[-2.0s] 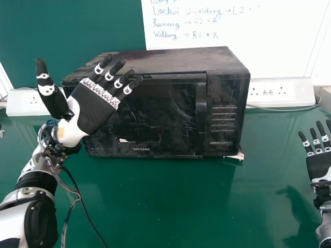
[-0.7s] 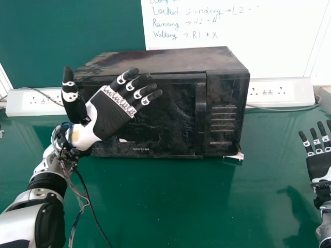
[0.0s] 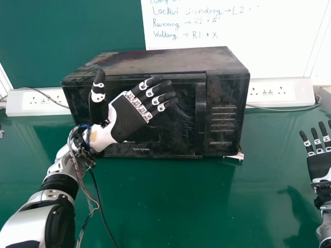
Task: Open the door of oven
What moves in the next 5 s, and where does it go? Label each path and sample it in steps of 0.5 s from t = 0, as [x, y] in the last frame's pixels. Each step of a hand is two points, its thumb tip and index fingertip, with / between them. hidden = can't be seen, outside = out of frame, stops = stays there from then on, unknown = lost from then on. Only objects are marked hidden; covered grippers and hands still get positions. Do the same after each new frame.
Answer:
left robot hand: [101, 71]/[161, 78] [112, 73]/[169, 80] [123, 75]/[176, 83] [132, 78]/[181, 89] [141, 81]/[184, 93] [149, 84]/[185, 97] [155, 86]/[187, 100] [160, 86]/[190, 101] [166, 84]/[191, 101] [169, 82]/[191, 100] [184, 85]/[202, 103]

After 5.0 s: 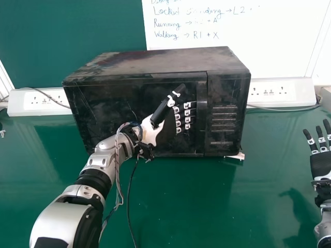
black microwave oven door: [140, 116] [140, 117] [140, 118] [140, 119] [140, 119] [140, 122] [140, 124] [140, 127] [139, 128] [138, 130] [135, 132]
left robot hand: [184, 85]/[202, 103] [191, 88]/[208, 107] [193, 90]/[210, 109] [195, 91]/[213, 111] [195, 92]/[212, 112] [193, 96]/[216, 115] [191, 99]/[220, 119] [186, 106]/[219, 128] [185, 107]/[215, 138] [180, 110]/[209, 142] [170, 113]/[203, 147]

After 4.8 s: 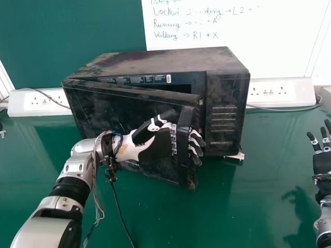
black microwave oven door: [136, 131] [134, 134] [131, 137] [128, 141] [124, 144] [120, 147] [116, 148] [112, 149] [108, 150] [103, 152] [97, 155]
left robot hand: [174, 112]/[205, 145] [163, 116]/[199, 150] [148, 122]/[188, 159] [134, 129]/[178, 166] [119, 134]/[165, 175] [108, 138]/[154, 182] [100, 143]/[147, 185] [89, 150]/[140, 187] [78, 155]/[131, 188] [65, 161]/[121, 190] [46, 171]/[105, 194]
right robot hand: [330, 148]/[330, 119] [330, 148]/[330, 119] [330, 148]/[330, 118] [330, 148]/[330, 119] [330, 149]/[330, 120] [330, 149]/[330, 120] [330, 150]/[330, 123] [330, 151]/[330, 126] [330, 153]/[330, 128] stops

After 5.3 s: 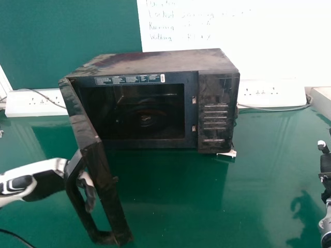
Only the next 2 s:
black microwave oven door: [93, 158] [85, 161] [78, 164] [71, 166] [71, 166]
right robot hand: [330, 155]/[330, 131] [330, 157]/[330, 135] [330, 159]/[330, 139] [330, 160]/[330, 142] [330, 160]/[330, 142]

